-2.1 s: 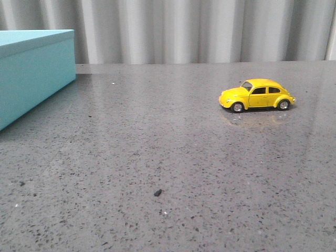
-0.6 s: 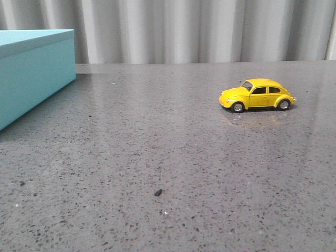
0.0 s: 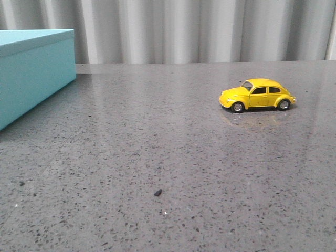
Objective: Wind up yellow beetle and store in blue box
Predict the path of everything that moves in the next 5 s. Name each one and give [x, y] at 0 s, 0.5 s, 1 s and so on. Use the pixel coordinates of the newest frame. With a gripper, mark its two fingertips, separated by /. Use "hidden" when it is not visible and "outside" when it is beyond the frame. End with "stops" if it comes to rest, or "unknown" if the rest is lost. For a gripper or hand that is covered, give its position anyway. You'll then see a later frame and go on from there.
robot's right gripper: outside outside outside outside outside outside outside outside [289, 27]/[289, 27] [261, 48]/[261, 48] [253, 74]/[253, 74]

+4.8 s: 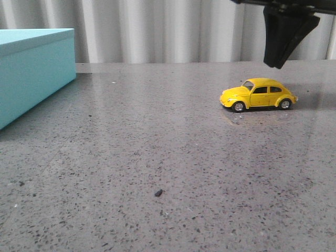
yellow toy beetle car: [257, 96] [257, 96] [256, 96] [262, 96] [279, 95] [297, 93] [294, 93] [246, 95] [97, 103] [68, 104] [68, 104]
robot's right gripper: [255, 66]/[255, 66] [250, 72]/[250, 72] [246, 74]/[246, 74] [244, 77]/[244, 77] [258, 79]/[258, 79] [289, 79]/[289, 79] [311, 79]/[311, 79] [303, 5]/[303, 5] outside outside outside

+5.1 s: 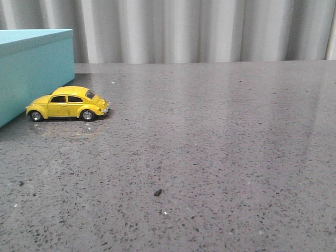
robot's left gripper: outside outside outside outside outside [68, 13]/[68, 28] [83, 39]/[80, 56] [84, 66]/[78, 83] [78, 82]/[72, 99] [82, 87]/[77, 104] [82, 90]/[79, 101]

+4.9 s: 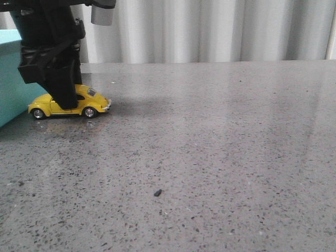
yellow toy beetle car: [70, 102] [72, 92] [81, 43] hidden hidden hidden hidden hidden hidden hidden hidden
robot's left gripper: [82, 90]/[79, 101] [82, 89]/[79, 100] [93, 32]/[92, 41] outside outside outside outside/[1, 67] outside/[5, 69] [2, 63]/[11, 63] outside outside

